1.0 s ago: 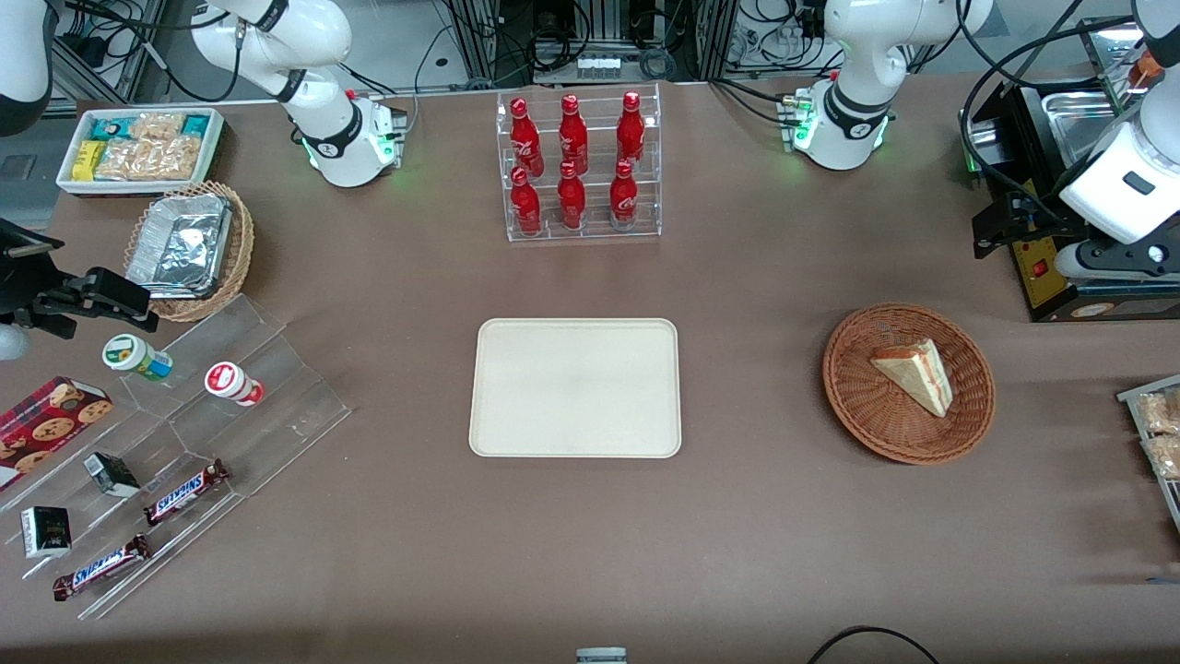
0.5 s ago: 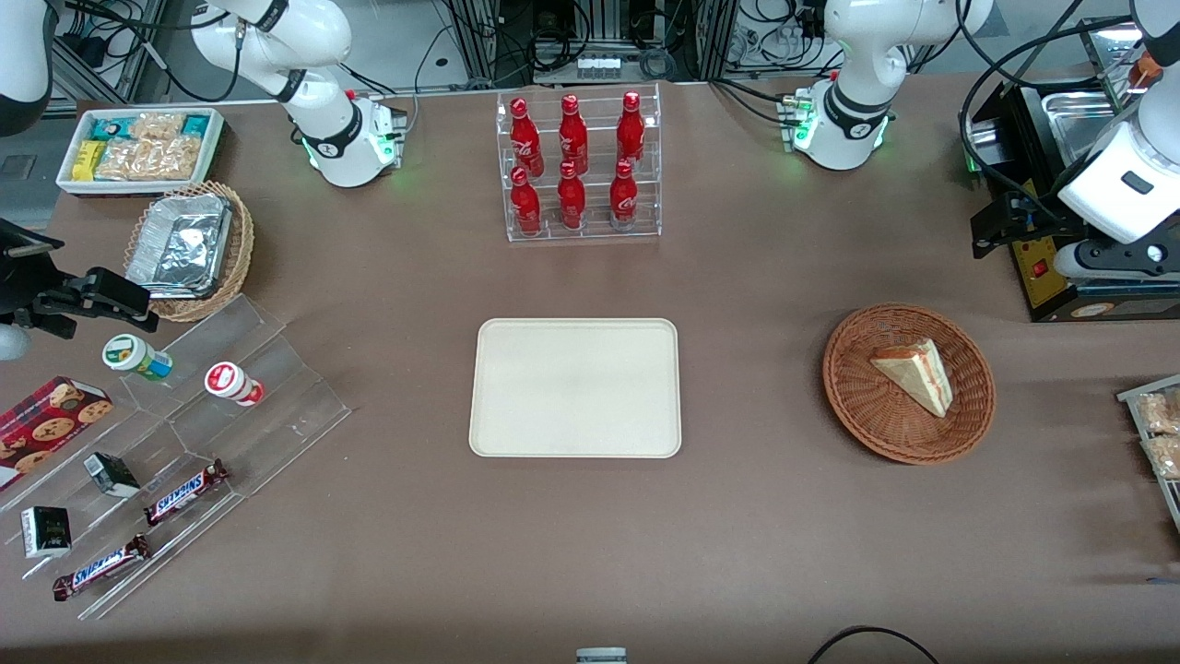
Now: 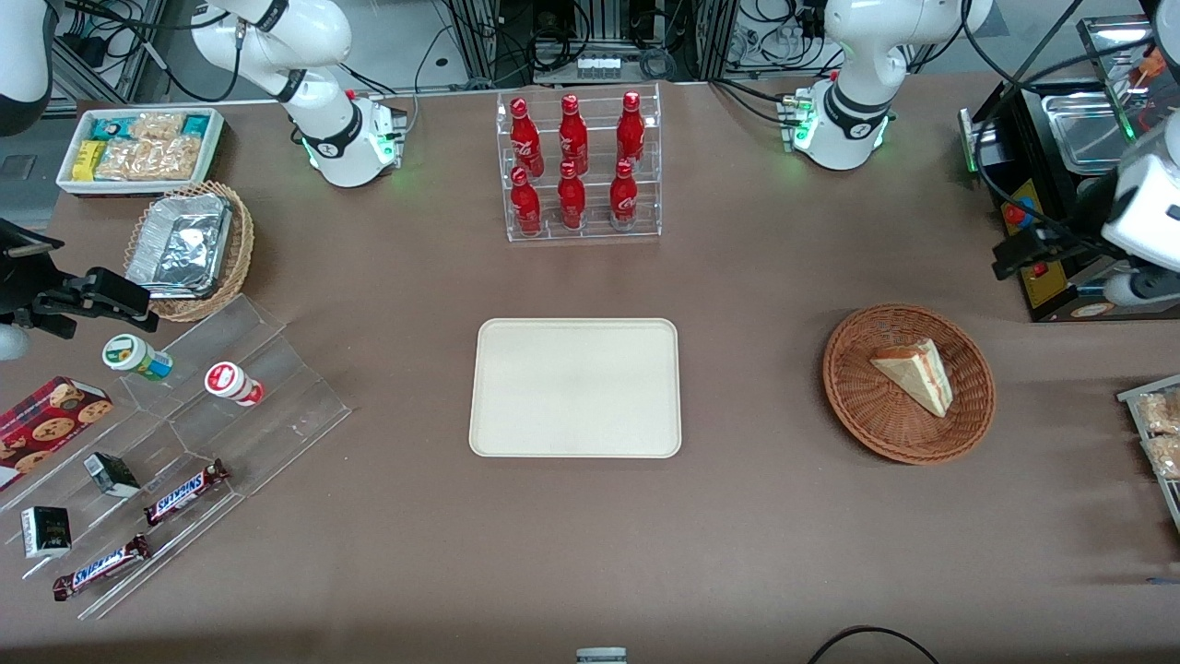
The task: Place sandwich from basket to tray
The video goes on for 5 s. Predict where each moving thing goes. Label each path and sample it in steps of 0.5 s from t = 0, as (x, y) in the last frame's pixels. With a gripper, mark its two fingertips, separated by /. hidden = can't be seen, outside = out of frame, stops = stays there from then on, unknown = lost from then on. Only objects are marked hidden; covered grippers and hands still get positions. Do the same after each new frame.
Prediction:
triangular sandwich: (916, 374) (916, 374) (916, 374) (916, 374) (916, 374) (917, 374) (918, 373) (889, 370) (813, 372) (714, 373) (637, 373)
gripper: (1000, 271)/(1075, 256) (1012, 291)/(1076, 268) (984, 329)/(1033, 296) (955, 355)/(988, 316) (932, 375)/(957, 335) (910, 380)/(933, 343) (907, 368)/(919, 351) (902, 350)/(914, 340) (802, 348)/(817, 342) (689, 348)/(705, 346) (631, 351)/(644, 350)

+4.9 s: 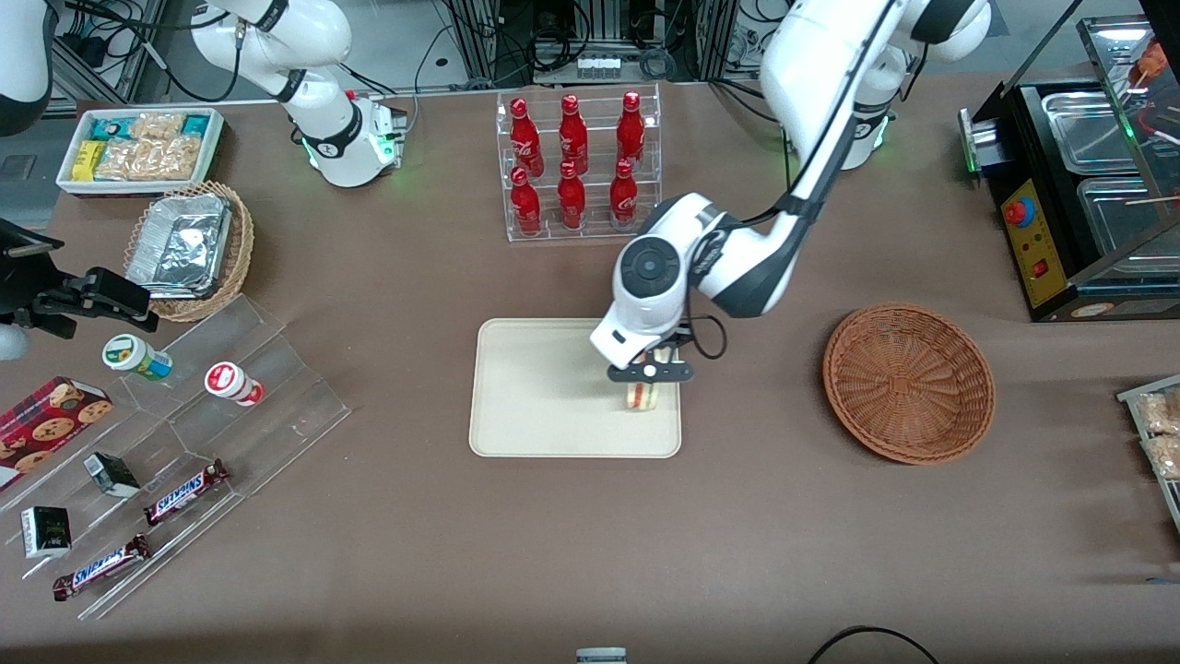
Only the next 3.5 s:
gripper: (643, 349)/(657, 349) (617, 357)/(630, 356) (612, 363)/(639, 360) (619, 374)/(672, 365) (741, 364)/(803, 343) (891, 339)/(962, 322) (963, 285)/(1042, 274) (982, 230)/(1065, 222)

